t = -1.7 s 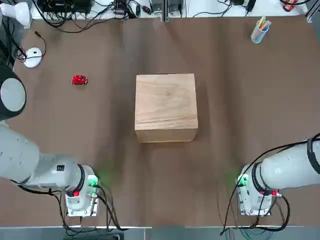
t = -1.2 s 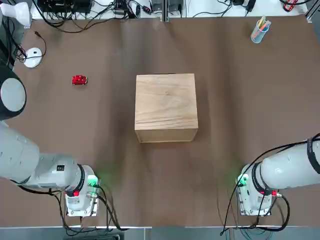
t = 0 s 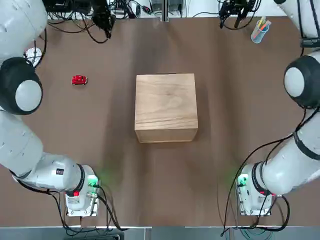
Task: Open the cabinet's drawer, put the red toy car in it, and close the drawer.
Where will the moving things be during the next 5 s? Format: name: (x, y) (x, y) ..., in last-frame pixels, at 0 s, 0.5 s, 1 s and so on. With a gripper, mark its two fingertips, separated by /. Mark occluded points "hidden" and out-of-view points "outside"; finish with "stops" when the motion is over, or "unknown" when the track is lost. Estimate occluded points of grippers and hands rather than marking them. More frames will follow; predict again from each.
left gripper: (108, 38)/(111, 32) (125, 52)/(128, 46) (138, 63)/(141, 58) (144, 70)/(146, 66) (147, 74)/(149, 70) stops
right gripper: (221, 28)/(235, 28) (204, 34)/(216, 35) (190, 41)/(199, 43) (180, 51)/(183, 53) (174, 62)/(176, 63) (172, 68)/(173, 69) (170, 71)/(172, 72) (169, 74)/(172, 75) stops

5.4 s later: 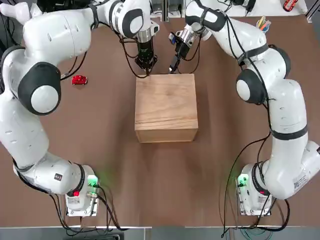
wooden drawer with black handle: (166, 101) (166, 101) (166, 101) (166, 101) (166, 101) (166, 101) (166, 101) (166, 101) (166, 99) (166, 96) (166, 91)
right gripper: (169, 72)/(171, 74) (169, 73)/(171, 75) (169, 74)/(171, 76) (169, 74)/(171, 76) (168, 73)/(171, 75) (168, 73)/(170, 74) (167, 73)/(170, 74) (167, 73)/(170, 74) (167, 72)/(170, 73) (167, 69)/(169, 70) (166, 64)/(169, 66)

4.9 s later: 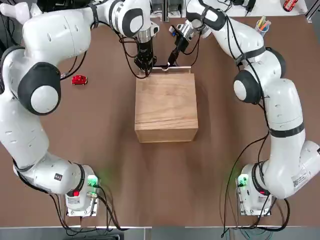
wooden drawer with black handle: (166, 92) (166, 88) (165, 84) stops
left gripper: (146, 76)/(149, 72) (146, 76)/(149, 72) (146, 76)/(149, 72) (146, 76)/(149, 72) (146, 76)/(149, 72) (146, 76)/(149, 71) (137, 56)/(140, 51) (99, 40)/(110, 33) (73, 46)/(84, 34) (63, 58)/(71, 43) (65, 70)/(73, 55)
right gripper: (166, 65)/(169, 67) (166, 61)/(169, 62) (166, 57)/(168, 58) (165, 56)/(168, 57) (165, 55)/(167, 56) (163, 55)/(166, 56) (168, 40)/(171, 44) (183, 31)/(186, 37) (200, 26)/(207, 31) (211, 18)/(220, 23) (211, 14)/(222, 19)

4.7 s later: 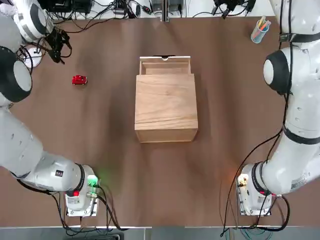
red toy car: (79, 80) (79, 80) (79, 80) (79, 80) (79, 80) (83, 67) (99, 52) (124, 48) (141, 55) (151, 67) (154, 68)
left gripper: (63, 64)/(70, 49) (67, 75)/(74, 60) (69, 81)/(77, 67) (73, 84)/(80, 72) (76, 85)/(82, 75) (81, 72)/(85, 63) (96, 57)/(100, 48) (121, 53)/(123, 43) (138, 59)/(140, 50) (149, 71)/(150, 62) (151, 73)/(153, 64)
right gripper: (213, 14)/(223, 19) (210, 13)/(222, 19) (208, 13)/(221, 20) (213, 13)/(227, 19) (227, 9)/(241, 14) (236, 5)/(248, 11) (237, 5)/(249, 11) (238, 5)/(249, 11) outside outside outside

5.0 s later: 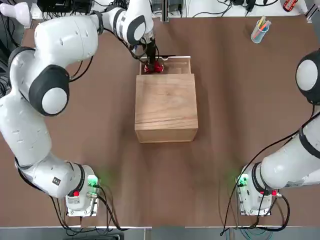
red toy car: (154, 68) (156, 70) (157, 72) stops
left gripper: (151, 73)/(153, 64) (153, 74)/(154, 65) (155, 75)/(156, 67) (155, 76)/(156, 67) (155, 76)/(158, 64) (145, 62)/(148, 49) (130, 48)/(135, 34) (106, 38)/(116, 24) (80, 26)/(91, 16) (56, 19)/(67, 9) outside
right gripper: outside outside (233, 14)/(248, 13) (226, 21)/(242, 20) (224, 22)/(240, 20) (211, 24)/(224, 27) (199, 28)/(209, 33) (191, 38)/(195, 40) (186, 47)/(188, 48) (184, 54)/(185, 54) (183, 56)/(185, 56)

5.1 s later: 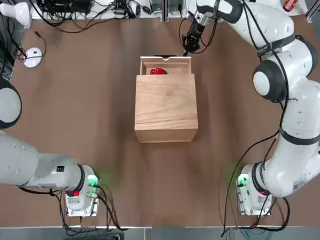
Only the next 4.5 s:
wooden drawer with black handle: (166, 83) (166, 91) (166, 95) (166, 99) stops
right gripper: (183, 56)/(186, 56) (183, 64)/(186, 65) (183, 69)/(187, 69) (183, 72)/(188, 72) (185, 61)/(194, 64) (204, 34)/(218, 40) (232, 20)/(244, 19) (248, 11)/(261, 7) outside outside

